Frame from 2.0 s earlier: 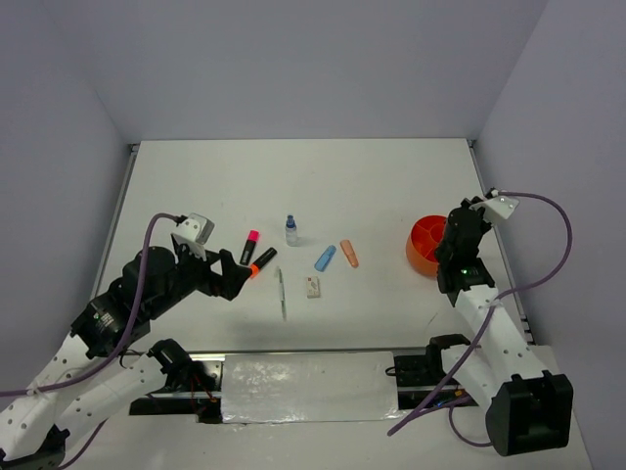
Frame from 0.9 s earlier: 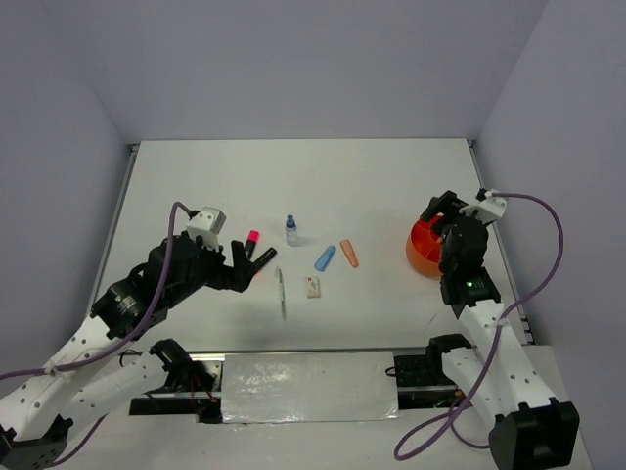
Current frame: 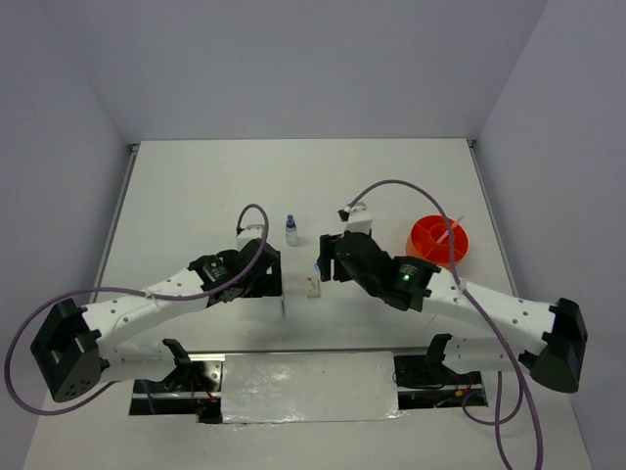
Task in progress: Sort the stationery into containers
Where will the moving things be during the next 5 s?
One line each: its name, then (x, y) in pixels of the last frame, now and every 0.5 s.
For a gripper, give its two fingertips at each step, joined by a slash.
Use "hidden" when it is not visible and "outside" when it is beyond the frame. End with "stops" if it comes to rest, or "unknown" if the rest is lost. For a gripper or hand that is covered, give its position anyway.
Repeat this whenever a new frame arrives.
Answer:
green and clear pen: (282, 293) (282, 293) (283, 292) (288, 289) (309, 277) (329, 266) (329, 269) (329, 272) (328, 273) (339, 269) (340, 271)
robot's left gripper: (246, 286)/(278, 285) (183, 263)/(219, 249) (177, 255)/(214, 245) (183, 254)/(220, 245) (216, 278)/(249, 273) (255, 314)/(285, 324) (246, 315)/(277, 326) (247, 319)/(278, 331) (254, 320)/(283, 334) (261, 311)/(289, 326) (256, 308)/(283, 320)
robot's right gripper: (318, 260)/(344, 255) (275, 289)/(299, 281) (277, 298)/(292, 293) (289, 292)/(289, 292) (299, 260)/(299, 260) (330, 267)/(330, 267) (333, 275)/(333, 275) (330, 276)/(330, 276) (328, 277)/(328, 277) (340, 271)/(340, 271) (341, 274)/(341, 274)

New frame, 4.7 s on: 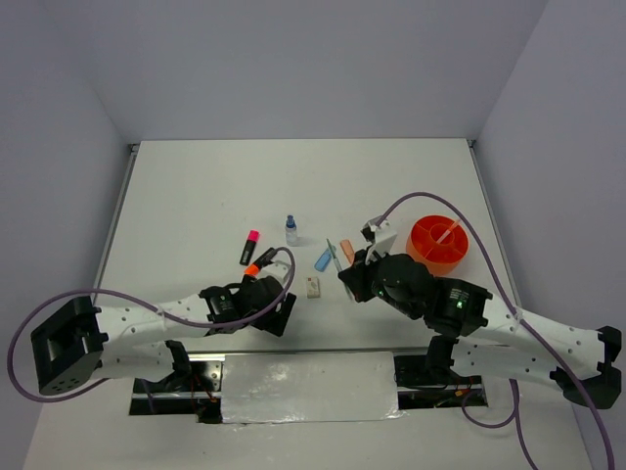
green and clear pen: (339, 269) (340, 272) (340, 273) (340, 273) (341, 273) (341, 273) (341, 273) (343, 273) (340, 279) (331, 294) (349, 286)
robot's left gripper: (256, 308)/(285, 321) (257, 308)/(283, 320) (259, 310)/(284, 322) (259, 312)/(282, 322) (261, 313)/(277, 320) (264, 313)/(274, 316) (259, 313)/(273, 317) (261, 316)/(266, 318) (268, 319)/(269, 319) (272, 286)/(272, 286) (253, 267)/(254, 268)
robot's right gripper: (341, 272)/(341, 272) (341, 275)/(341, 275) (341, 275)/(341, 275) (341, 275)/(341, 275) (342, 275)/(342, 275) (342, 275)/(342, 275) (342, 275)/(342, 275) (343, 275)/(343, 275) (347, 276)/(347, 276) (332, 295)/(332, 295) (346, 290)/(346, 290)

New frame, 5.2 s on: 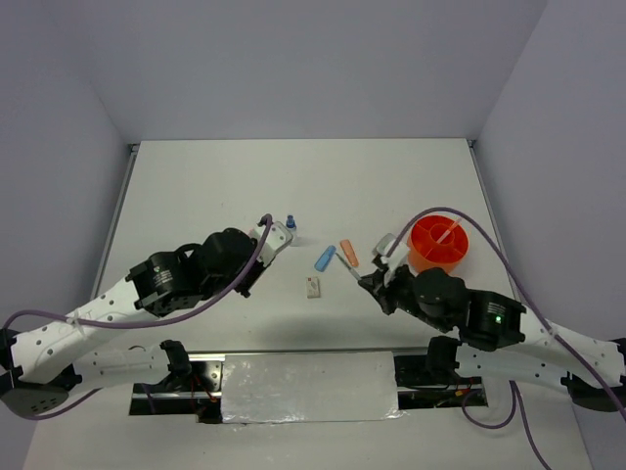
green and clear pen: (358, 275) (368, 268) (385, 263) (436, 257) (468, 251) (492, 243) (508, 226) (497, 222) (485, 221) (481, 222) (478, 223)
robot's left gripper: (259, 265)/(263, 270) (237, 272)/(270, 288) (248, 275)/(281, 289) (335, 281)/(361, 301) (410, 277)/(428, 304) (425, 280)/(436, 308) (421, 279)/(431, 304) (424, 280)/(434, 305) (416, 280)/(429, 304) (429, 276)/(441, 302) (436, 276)/(449, 300)
robot's right gripper: (358, 278)/(358, 278) (369, 268)/(369, 268) (384, 265)/(384, 265) (428, 260)/(428, 260) (469, 252)/(469, 252) (486, 242)/(486, 242) (503, 224)/(503, 224) (487, 223)/(487, 223) (481, 222)/(481, 222) (476, 224)/(476, 224) (472, 224)/(472, 224)

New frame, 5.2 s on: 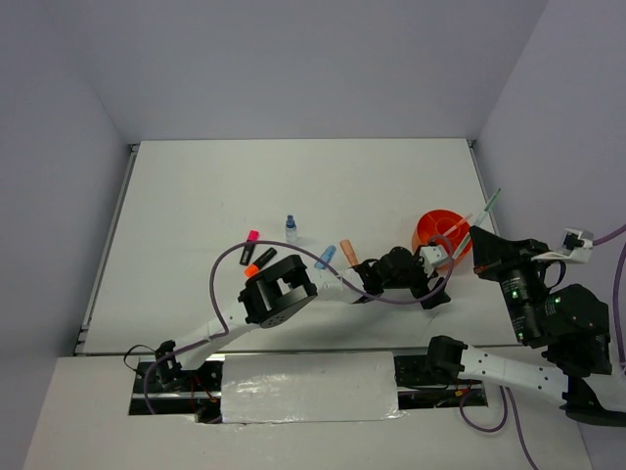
green and clear pen: (477, 223) (479, 225) (478, 225) (475, 225) (470, 227) (432, 233) (361, 250) (302, 260) (288, 263) (286, 260) (285, 255)
clear pen cap: hidden hidden hidden hidden hidden hidden (307, 201) (283, 204) stops
robot's left gripper: (437, 276)/(450, 299) (438, 273)/(450, 294) (437, 276)/(444, 287) (432, 282)/(434, 286) (403, 289)/(406, 293) (370, 267)/(373, 270) (302, 195)/(307, 195) (274, 198)/(278, 199) (277, 203)/(280, 204) (278, 200)/(281, 202) (282, 201)/(285, 203)
robot's right gripper: (471, 224)/(471, 224) (473, 225)/(473, 225) (472, 225)/(472, 225) (470, 226)/(470, 226) (466, 226)/(466, 226) (429, 235)/(429, 235) (355, 255)/(355, 255) (293, 265)/(293, 265) (289, 262)/(289, 262) (286, 262)/(286, 262) (286, 257)/(286, 257)

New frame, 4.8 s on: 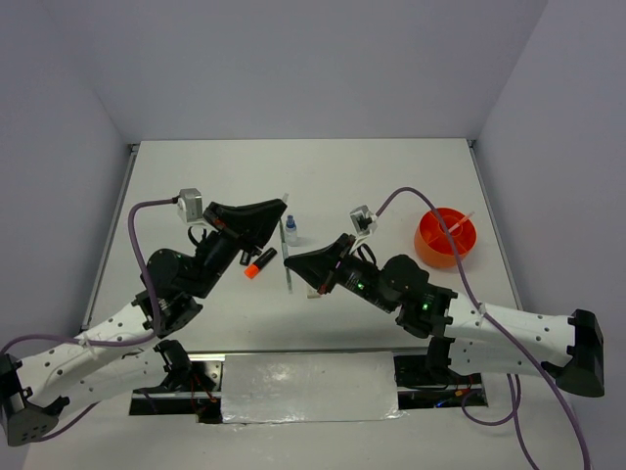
green and clear pen: (286, 256) (285, 254) (286, 252) (287, 250) (286, 247) (281, 244) (275, 241) (270, 239) (268, 238) (268, 231) (269, 227)
clear pen cap: (284, 204) (286, 204) (286, 204) (286, 204) (285, 205) (280, 204) (275, 201) (270, 201) (269, 202) (266, 200) (265, 198)
robot's left gripper: (280, 201)/(283, 202) (281, 200)/(285, 202) (282, 201)/(285, 203) (282, 201)/(285, 203) (282, 203)/(285, 205) (279, 202)/(282, 204) (271, 199)/(273, 201) (268, 199)/(270, 201) (269, 200)/(272, 203) (268, 202)/(272, 207) (272, 205)/(279, 214)
robot's right gripper: (286, 258)/(286, 258) (285, 256)/(285, 256) (286, 253)/(286, 253) (286, 250)/(286, 250) (287, 249)/(287, 249) (284, 247)/(284, 247) (275, 243)/(275, 243) (268, 240)/(268, 240) (268, 240)/(268, 240) (268, 235)/(268, 235) (269, 231)/(269, 231)

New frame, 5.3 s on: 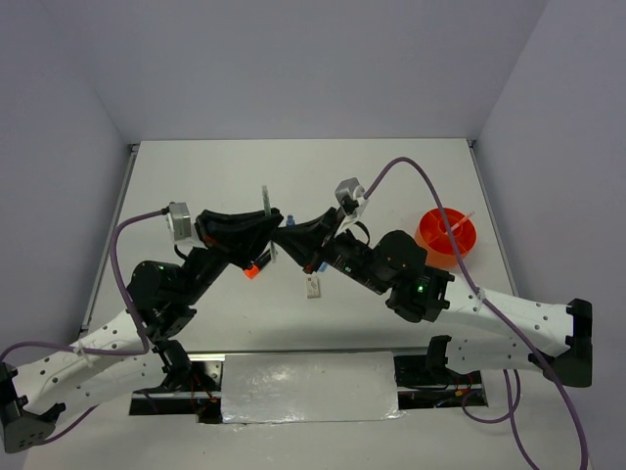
green and clear pen: (269, 225) (272, 225) (277, 226) (278, 227) (279, 227) (280, 229) (283, 231) (283, 230) (277, 224) (271, 228) (267, 235)
clear pen cap: (266, 198) (270, 197) (276, 200) (275, 199) (275, 200) hidden hidden hidden hidden hidden (261, 210)
robot's left gripper: (277, 210)/(280, 214) (280, 210)/(283, 214) (286, 212)/(289, 217) (285, 213)/(287, 218) (271, 175)/(292, 206) (287, 178)/(302, 192) (294, 186)/(297, 189) (295, 189)/(298, 193) (285, 183)/(288, 186) (281, 186)/(284, 189) (262, 187)/(287, 212)
robot's right gripper: (270, 230)/(270, 230) (266, 239)/(273, 229) (265, 244)/(273, 231) (266, 240)/(269, 236) (269, 239)/(272, 236) (272, 244)/(275, 241) (275, 244)/(277, 241) (277, 241)/(279, 237) (270, 232)/(272, 228) (270, 237)/(272, 233) (262, 242)/(264, 238)

